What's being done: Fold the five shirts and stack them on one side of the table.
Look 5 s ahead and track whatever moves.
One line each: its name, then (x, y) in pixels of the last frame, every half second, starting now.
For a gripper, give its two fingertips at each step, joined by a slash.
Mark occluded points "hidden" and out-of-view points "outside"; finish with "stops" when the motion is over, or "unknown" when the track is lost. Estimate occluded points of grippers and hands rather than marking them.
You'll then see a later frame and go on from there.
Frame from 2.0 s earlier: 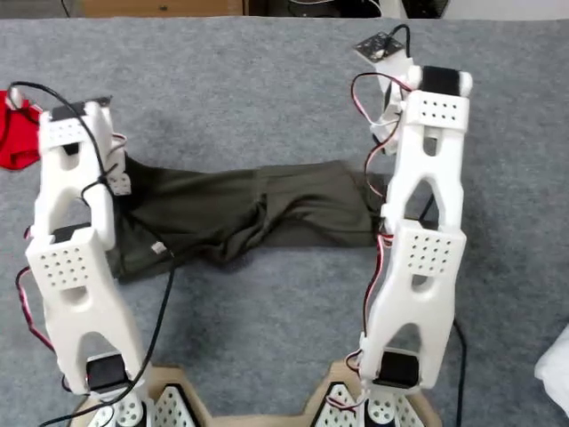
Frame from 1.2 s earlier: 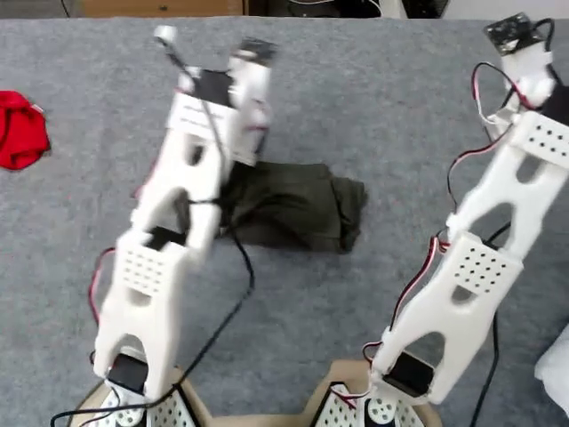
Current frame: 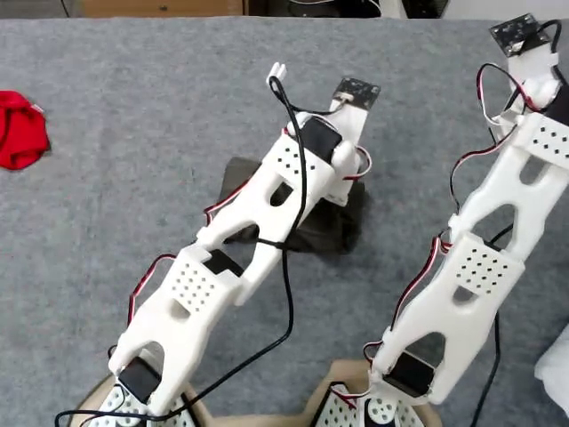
dark olive shirt: (293, 206) (294, 206) (292, 204) (292, 206) (293, 208) (290, 214) (289, 216) (288, 217) (288, 217) (289, 214) (290, 212)
left gripper: (333, 206)/(327, 204) (338, 199)/(332, 197) (273, 167)/(268, 166) (298, 193)/(292, 191) (326, 232)/(320, 228) (349, 248)/(340, 243) (319, 229)/(310, 225) (276, 201)/(267, 198) (245, 180)/(235, 178) (230, 169)/(217, 167) (212, 157)/(195, 154)
right gripper: (496, 146)/(515, 151) (496, 146)/(515, 151) (438, 133)/(458, 134) (405, 147)/(424, 145) (449, 152)/(468, 156) (509, 166)/(525, 173) (462, 174)/(476, 179) (389, 181)/(400, 180) (347, 179)/(357, 175) (352, 164)/(362, 160) (357, 149)/(371, 145)

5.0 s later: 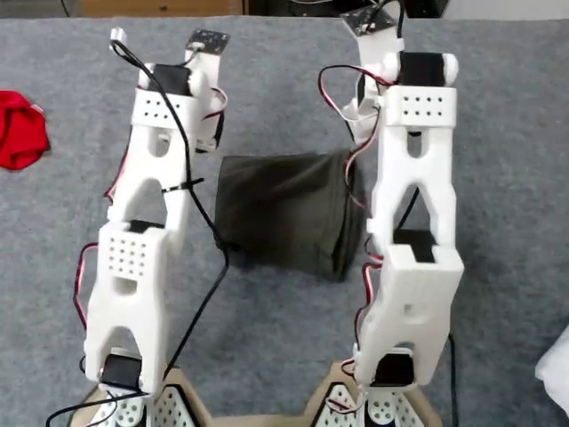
dark olive shirt: (290, 212) (290, 212) (290, 212) (290, 212) (290, 212) (293, 209) (298, 197) (392, 206) (484, 229) hidden hidden
left gripper: (212, 157)/(195, 154) (189, 181)/(166, 177) (147, 242)/(121, 239) (148, 245)/(122, 243) (150, 248)/(124, 246) (150, 248)/(124, 246) (150, 248)/(124, 246) (149, 246)/(122, 244) (145, 243)/(118, 241) (133, 242)/(108, 239) (133, 243)/(107, 239)
right gripper: (357, 149)/(371, 145) (413, 161)/(434, 165) (390, 240)/(412, 245) (344, 241)/(366, 247) (297, 242)/(320, 250) (311, 235)/(317, 236) (317, 225)/(323, 227) (423, 200)/(428, 203) (525, 200)/(529, 206) outside outside

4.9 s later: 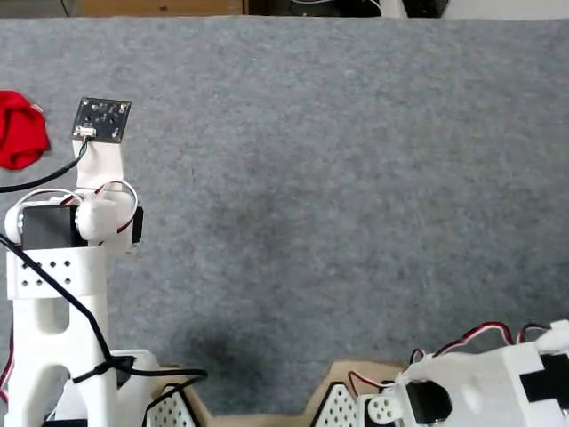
red shirt: (17, 130) (17, 130) (17, 130) (17, 130) (17, 130) (17, 130) (17, 130) (17, 130) (20, 132) (38, 140) (55, 147)
left gripper: (133, 242)/(108, 239) (132, 246)/(107, 240) (132, 246)/(106, 240) (130, 245)/(104, 239) (129, 243)/(103, 238) (97, 240)/(72, 243) (11, 225)/(0, 237) outside outside outside (78, 133)/(71, 135)
right gripper: outside outside outside outside outside (493, 232)/(508, 242) (409, 232)/(423, 235) (348, 223)/(363, 217) (348, 228)/(362, 222) (347, 231)/(361, 226) (347, 234)/(361, 229)

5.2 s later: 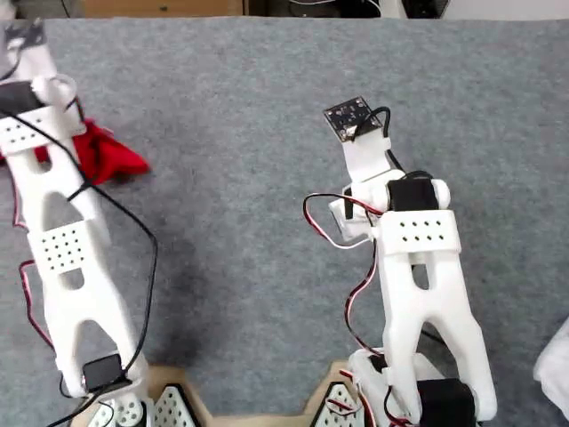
red shirt: (62, 150) (123, 155) (132, 230) (146, 246) (146, 246) (146, 246) (146, 246) (179, 204) (220, 190) stops
left gripper: (78, 133)/(71, 135) (170, 134)/(163, 134) (163, 246)/(154, 244) (139, 249)/(99, 265) (39, 302)/(8, 315) outside outside outside (85, 259)/(56, 278) (137, 207)/(106, 226) (197, 180)/(166, 194)
right gripper: (347, 236)/(361, 230) (393, 232)/(408, 231) (399, 236)/(414, 235) (336, 252)/(351, 246) (223, 278)/(237, 264) (152, 271)/(165, 256) (145, 250)/(152, 244) (202, 174)/(208, 170) (287, 161)/(294, 158) (290, 201)/(293, 195) (285, 211)/(288, 205)

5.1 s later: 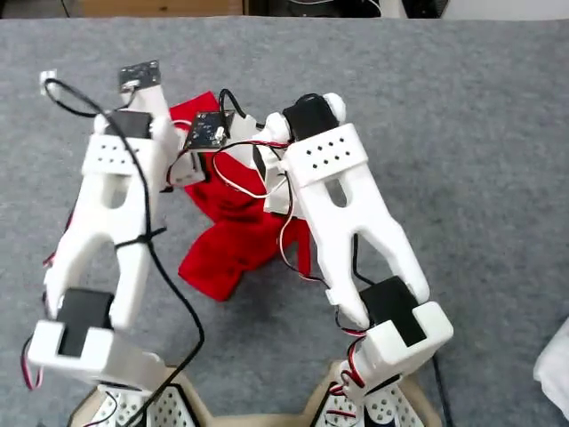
red shirt: (223, 192) (223, 192) (223, 192) (223, 192) (221, 192) (211, 191) (189, 196) (164, 206) (162, 211) (181, 210) (200, 210)
left gripper: (209, 177)/(178, 189) (212, 172)/(190, 179) (205, 173)/(195, 176) (194, 171)/(189, 172) (175, 166)/(169, 167) (120, 180)/(115, 181) (71, 222)/(65, 225) (43, 246)/(37, 250) (68, 240)/(63, 243) (158, 223)/(152, 223) (248, 205)/(242, 203)
right gripper: (284, 212)/(287, 206) (284, 212)/(287, 206) (284, 212)/(287, 206) (284, 212)/(287, 206) (283, 213)/(286, 206) (275, 209)/(282, 197) (250, 230)/(260, 211) (209, 290)/(216, 267) (226, 300)/(233, 279) (317, 250)/(329, 238) (407, 199)/(426, 196)

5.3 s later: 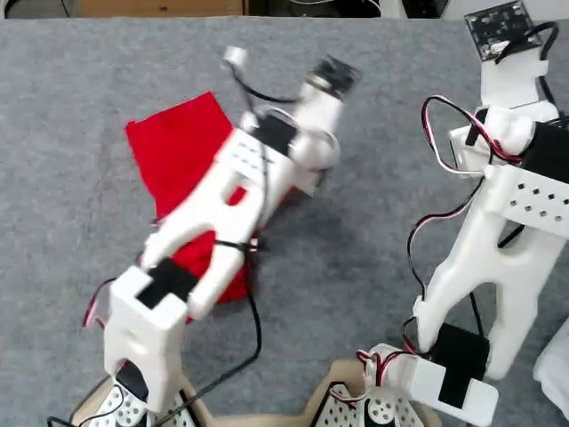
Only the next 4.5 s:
left gripper: (301, 195)/(296, 191) (242, 190)/(227, 185) (191, 196)/(169, 191) (171, 239)/(148, 237) (145, 251)/(115, 252) (144, 254)/(115, 254) stops
right gripper: (461, 169)/(485, 171) (384, 184)/(406, 178) (319, 197)/(340, 186) (307, 202)/(329, 195) (300, 205)/(323, 198) (304, 208)/(325, 200) (308, 210)/(328, 202) (309, 213)/(327, 205) (309, 206)/(324, 199) (308, 207)/(317, 202)

